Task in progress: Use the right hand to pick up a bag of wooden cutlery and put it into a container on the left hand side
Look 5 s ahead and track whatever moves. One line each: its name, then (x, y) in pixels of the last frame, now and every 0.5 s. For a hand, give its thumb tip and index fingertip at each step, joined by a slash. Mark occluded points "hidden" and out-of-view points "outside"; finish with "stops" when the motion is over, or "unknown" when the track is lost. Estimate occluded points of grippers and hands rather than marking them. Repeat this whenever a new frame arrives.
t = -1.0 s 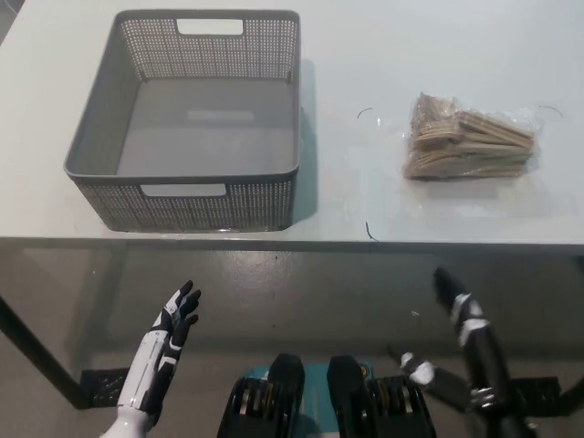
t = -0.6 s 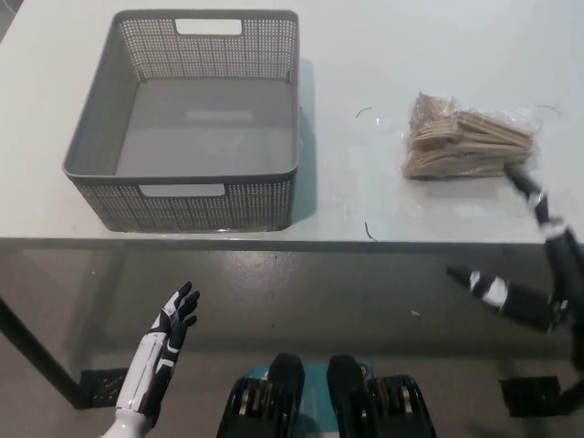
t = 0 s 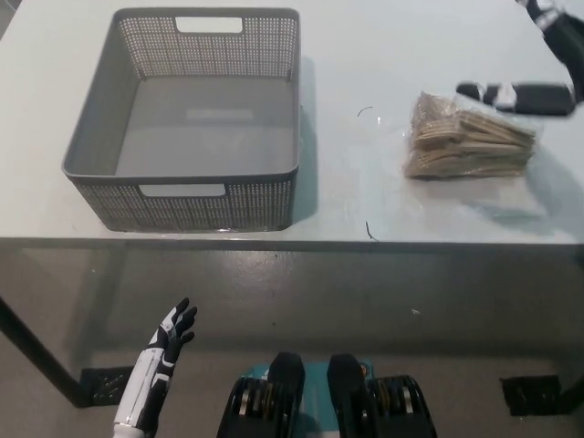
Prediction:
bag of wooden cutlery: (469, 141) (469, 141) (469, 141) (469, 141) (469, 141) (469, 141) (468, 141) (464, 145) (464, 142) (466, 134) (473, 74)
left hand: (193, 334)/(187, 299) (193, 335)/(189, 300) (195, 335)/(192, 301) (194, 335)/(192, 300) (197, 330)/(194, 297) (196, 334)/(197, 293) (195, 332)/(200, 289) (203, 330)/(204, 285) (206, 326)/(207, 280) (201, 322)/(206, 278) (199, 318)/(206, 274)
right hand: (457, 89)/(502, 0) (454, 78)/(475, 5) (464, 114)/(479, 54) (469, 127)/(479, 70) (482, 143)/(492, 90) (483, 155)/(495, 105) (472, 164)/(485, 113) (443, 172)/(459, 115) (447, 162)/(460, 111) (453, 152)/(470, 102) (452, 93)/(482, 47)

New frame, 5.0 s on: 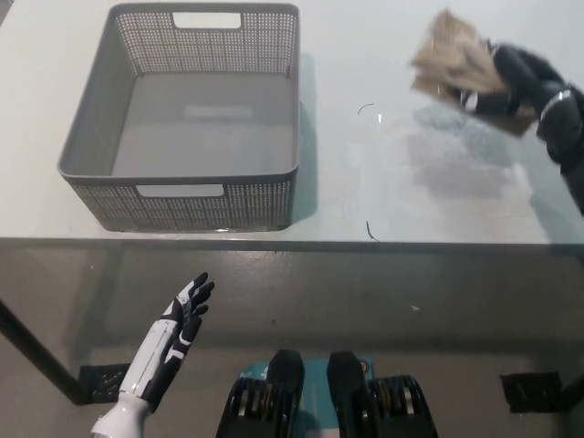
bag of wooden cutlery: (473, 74) (447, 0) (260, 0) (209, 10) (217, 88) (229, 136) stops
left hand: (199, 318)/(206, 274) (201, 319)/(205, 275) (213, 322)/(211, 277) (217, 323)/(215, 277) (222, 321)/(217, 274) (226, 318)/(218, 270) (227, 317)/(219, 268) (224, 320)/(218, 274) (220, 326)/(216, 283) (216, 331)/(213, 289) (214, 333)/(211, 293)
right hand: (452, 93)/(482, 47) outside (217, 0)/(246, 0) (187, 19)/(216, 0) (192, 41)/(212, 0) (217, 53)/(234, 0) outside (396, 135)/(433, 36) (397, 252)/(431, 164) (401, 360)/(429, 287) (405, 372)/(431, 301)

